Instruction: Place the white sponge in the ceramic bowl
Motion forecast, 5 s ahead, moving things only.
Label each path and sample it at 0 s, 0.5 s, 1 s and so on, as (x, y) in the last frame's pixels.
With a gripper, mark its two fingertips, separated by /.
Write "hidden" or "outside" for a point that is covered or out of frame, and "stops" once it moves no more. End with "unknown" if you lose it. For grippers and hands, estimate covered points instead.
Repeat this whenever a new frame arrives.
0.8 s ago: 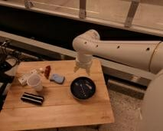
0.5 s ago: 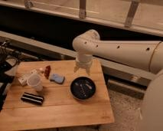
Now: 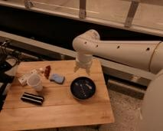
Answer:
robot's right gripper: (75, 71)/(90, 75) (75, 71)/(90, 75) (75, 71)/(90, 75) (74, 71)/(90, 74) (70, 71)/(86, 73) (65, 71)/(80, 72) (62, 71)/(77, 71) (60, 72)/(75, 71) (58, 73)/(72, 72) (56, 75)/(70, 72) (55, 76)/(69, 73)

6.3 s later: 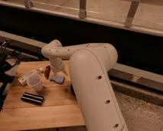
robot's right gripper: (54, 80)/(67, 75) (54, 81)/(66, 76) (53, 81)/(66, 76) (52, 80)/(64, 75) (51, 80)/(63, 74) (52, 79)/(64, 74) (52, 81)/(63, 75) (56, 80)/(68, 75) (56, 79)/(67, 76) (53, 79)/(62, 75) (53, 79)/(67, 73)

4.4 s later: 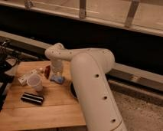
robot's right gripper: (54, 79)/(62, 75) (52, 79)/(66, 73) (54, 82)/(68, 76) (53, 83)/(67, 77) (56, 82)/(65, 78) (56, 82)/(66, 78) (60, 80)/(62, 79) (59, 79)/(60, 79) (59, 79)/(60, 78) (57, 79)/(60, 77) (54, 80)/(63, 76)

